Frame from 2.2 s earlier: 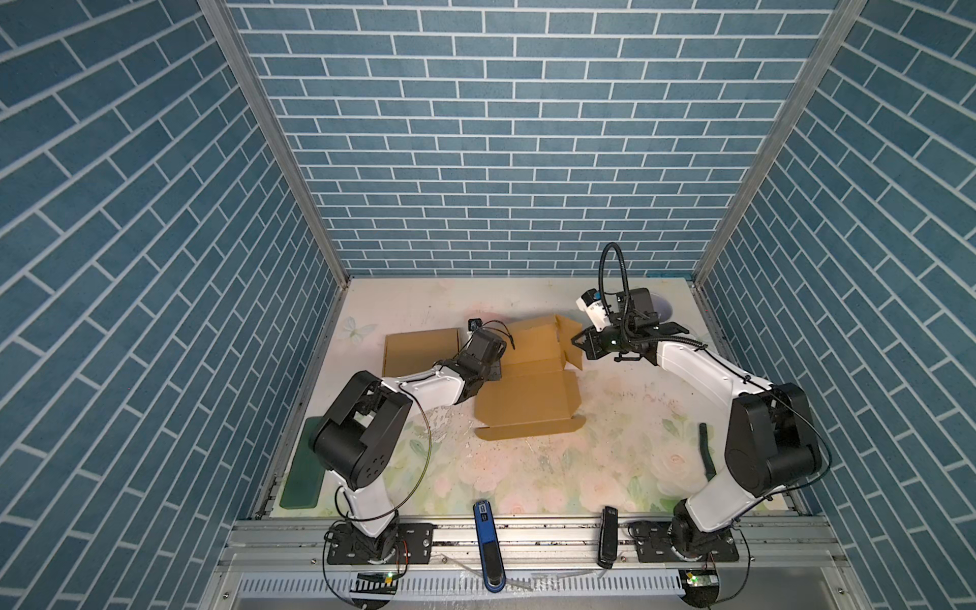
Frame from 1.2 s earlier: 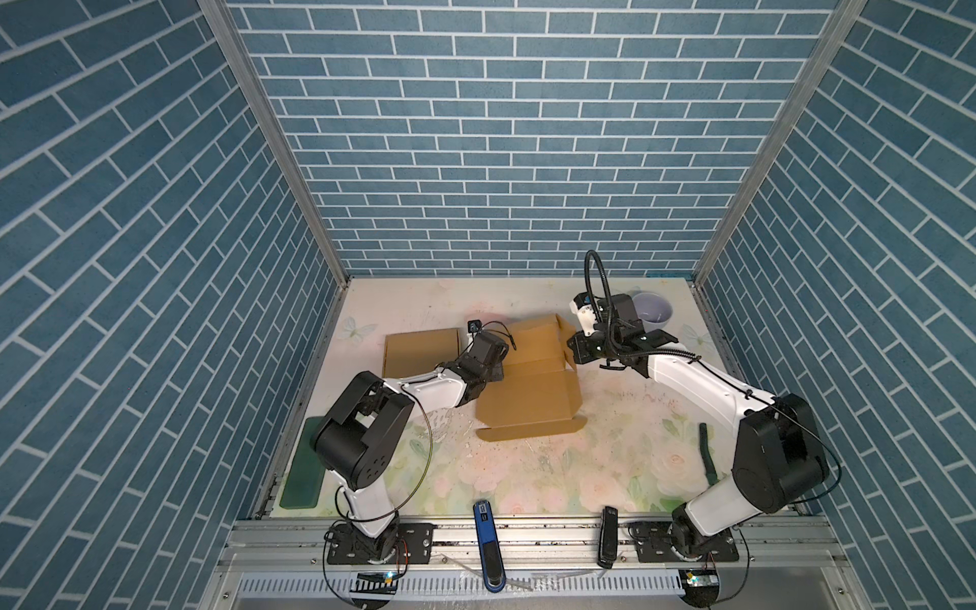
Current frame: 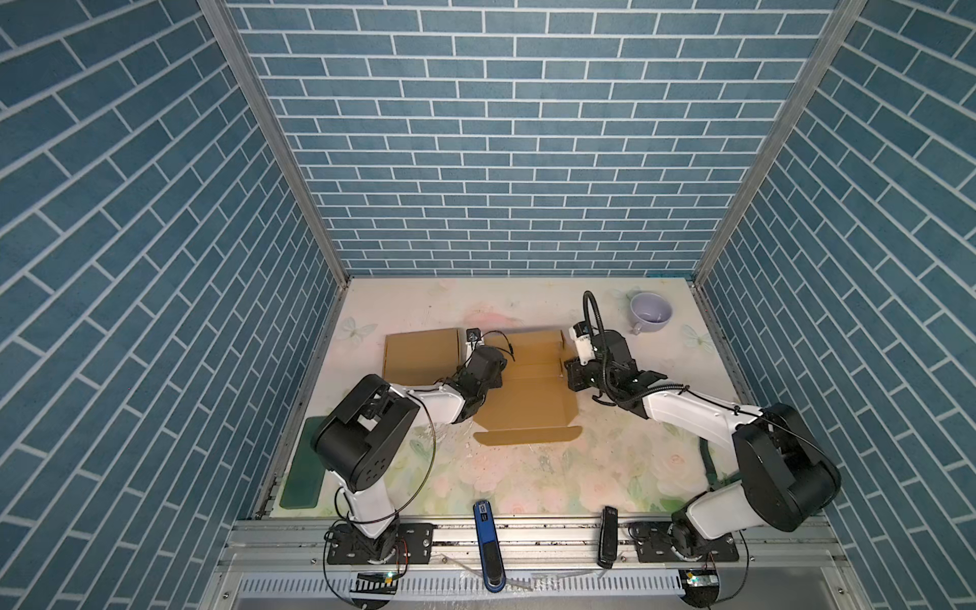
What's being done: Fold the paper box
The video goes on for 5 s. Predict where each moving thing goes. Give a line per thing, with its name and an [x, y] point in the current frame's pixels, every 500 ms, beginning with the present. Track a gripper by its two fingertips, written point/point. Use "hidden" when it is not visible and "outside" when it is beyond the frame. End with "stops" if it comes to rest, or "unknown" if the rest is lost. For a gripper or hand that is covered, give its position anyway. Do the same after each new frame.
robot's right gripper: [565, 365]/[565, 365] [565, 371]/[567, 370] [563, 379]/[571, 377] [560, 380]/[577, 375] [568, 382]/[587, 375] [598, 379]/[619, 376] [579, 382]/[596, 376] [566, 378]/[581, 370] [556, 367]/[570, 360] [551, 358]/[563, 352] [557, 347]/[562, 346]

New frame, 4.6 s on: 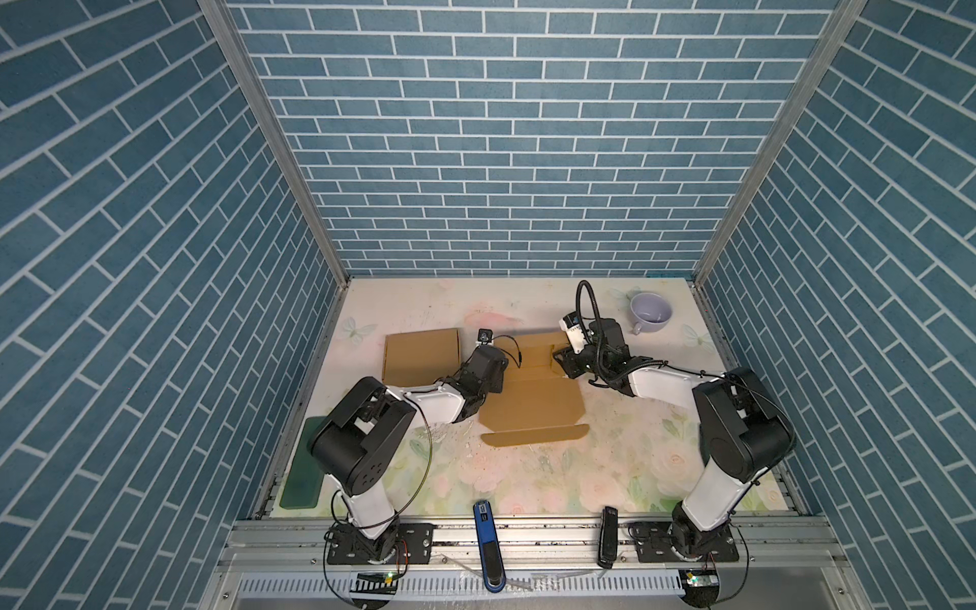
robot's right gripper: [553, 356]/[562, 351] [557, 346]/[561, 345] [559, 343]/[562, 343] [558, 353]/[565, 350] [563, 351]/[564, 351] [563, 353]/[564, 352] [560, 362]/[571, 358] [558, 366]/[578, 358] [567, 351]/[589, 344] [548, 352]/[565, 343] [554, 350]/[563, 345]

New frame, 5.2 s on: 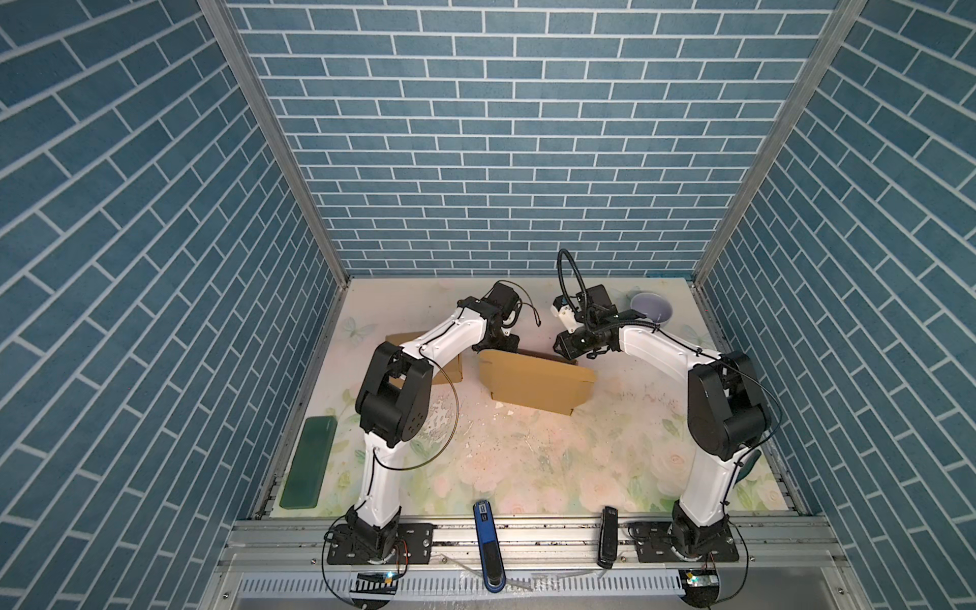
robot's left gripper: [497, 354]/[510, 358] [470, 285]/[484, 286] [461, 358]/[469, 358] [485, 391]/[488, 391] [505, 360]/[507, 360] [525, 315]/[528, 315] [520, 304]/[537, 307] [537, 331]/[553, 340] [535, 333]/[536, 333] [540, 340]/[540, 340] [539, 341]/[540, 342]
robot's right gripper: [554, 349]/[563, 345] [560, 362]/[571, 359] [570, 347]/[579, 344] [568, 367]/[574, 365] [559, 383]/[563, 381] [527, 376]/[533, 375] [562, 361]/[572, 361] [589, 361]/[600, 361] [588, 356]/[601, 353] [578, 345]/[594, 340] [570, 339]/[582, 333]

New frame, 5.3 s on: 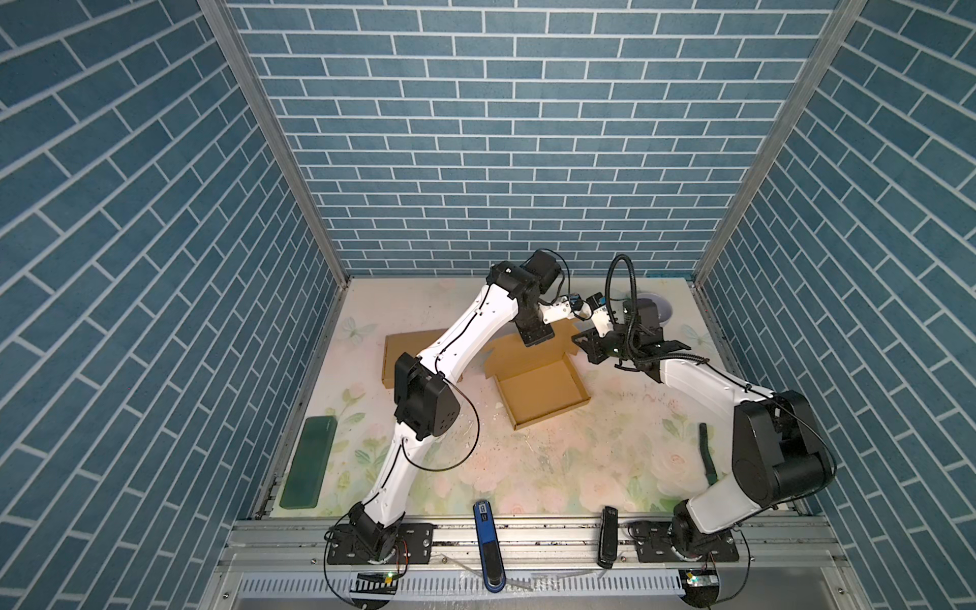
brown cardboard box with flaps: [538, 375] [536, 370] [532, 360] [531, 357] [531, 359] [531, 358] [530, 357] [529, 356] [526, 361] [524, 366] [523, 375]
robot's left gripper: [540, 338]/[540, 339] [534, 330]/[542, 342] [471, 317]/[487, 327] [479, 320]/[495, 329] [494, 307]/[507, 314] [502, 307]/[505, 309] [504, 312]/[504, 312] [494, 322]/[494, 322] [490, 329]/[490, 329] [488, 339]/[488, 339] [486, 347]/[487, 347]
robot's right gripper: [573, 338]/[575, 337] [579, 340]/[579, 340] [580, 346]/[580, 346] [578, 349]/[579, 349] [578, 353]/[578, 352] [578, 353]/[579, 352] [578, 346]/[578, 346] [573, 337]/[573, 337] [567, 340]/[568, 340] [560, 356]/[563, 355] [559, 365]/[562, 364]

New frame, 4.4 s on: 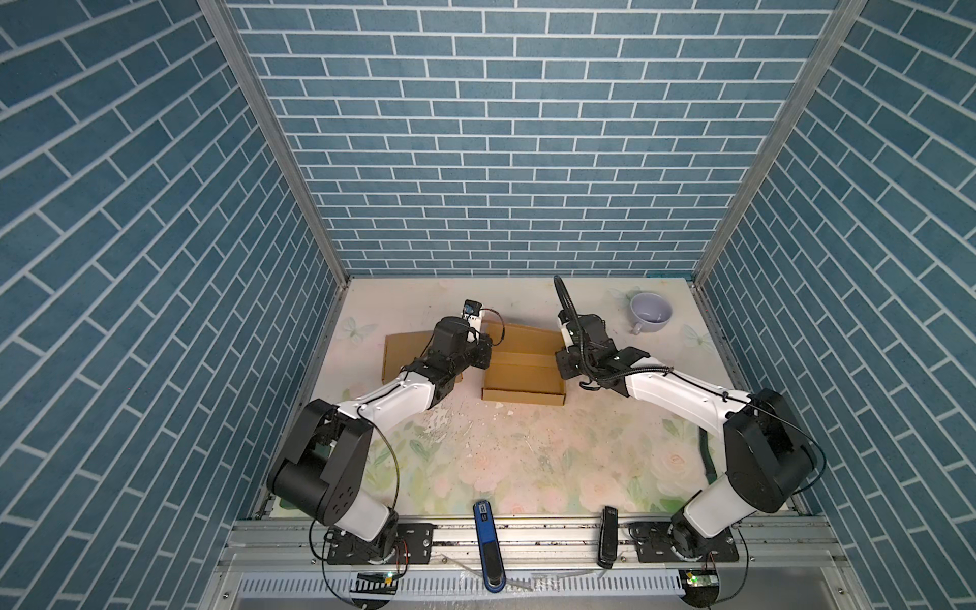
brown cardboard box with flaps: [525, 364] [523, 373] [521, 380] [520, 386] [524, 390] [525, 390] [523, 393] [520, 396] [516, 400] [512, 404] [511, 407]
robot's left gripper: [488, 337]/[489, 337] [486, 346]/[487, 346] [485, 361]/[486, 361] [485, 380]/[486, 380] [483, 382]/[483, 382] [484, 383]/[484, 383] [486, 387]/[486, 387] [472, 403]/[485, 406] [456, 407]/[473, 410] [434, 420]/[451, 419] [444, 411]/[466, 413]
robot's right gripper: [561, 355]/[564, 354] [560, 363]/[562, 363] [558, 376]/[560, 375] [554, 403]/[560, 400] [547, 414]/[564, 405] [565, 425]/[577, 418] [530, 377]/[539, 373] [513, 387]/[520, 384] [510, 390]/[516, 388] stops

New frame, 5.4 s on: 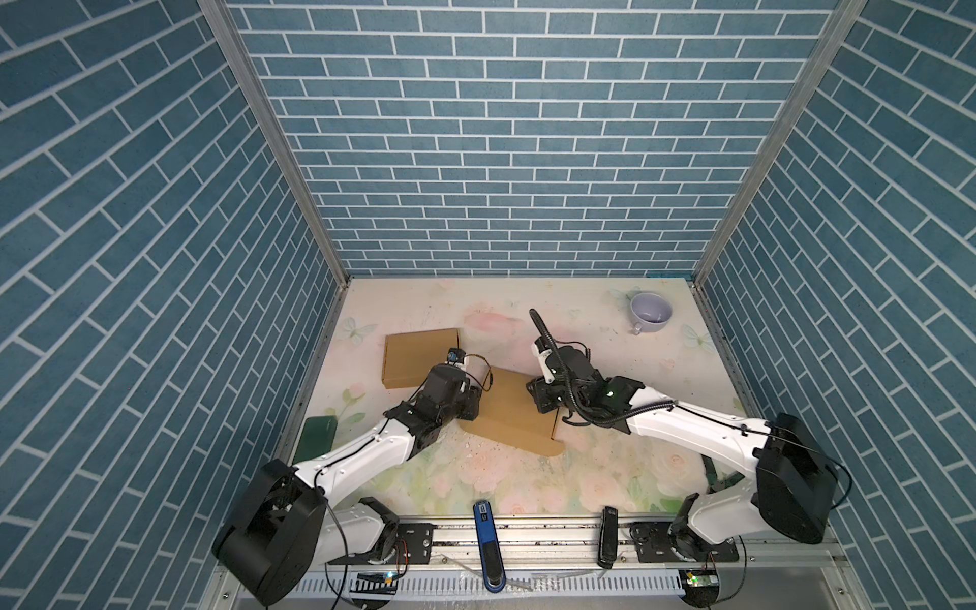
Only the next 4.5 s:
robot's right gripper: [528, 386]/[539, 382] [552, 393]/[563, 389] [557, 394]/[567, 391] [555, 395]/[565, 392] [554, 394]/[564, 391] [557, 395]/[567, 393] [560, 413]/[583, 413] [552, 392]/[576, 398] [540, 385]/[559, 397] [527, 385]/[538, 396]

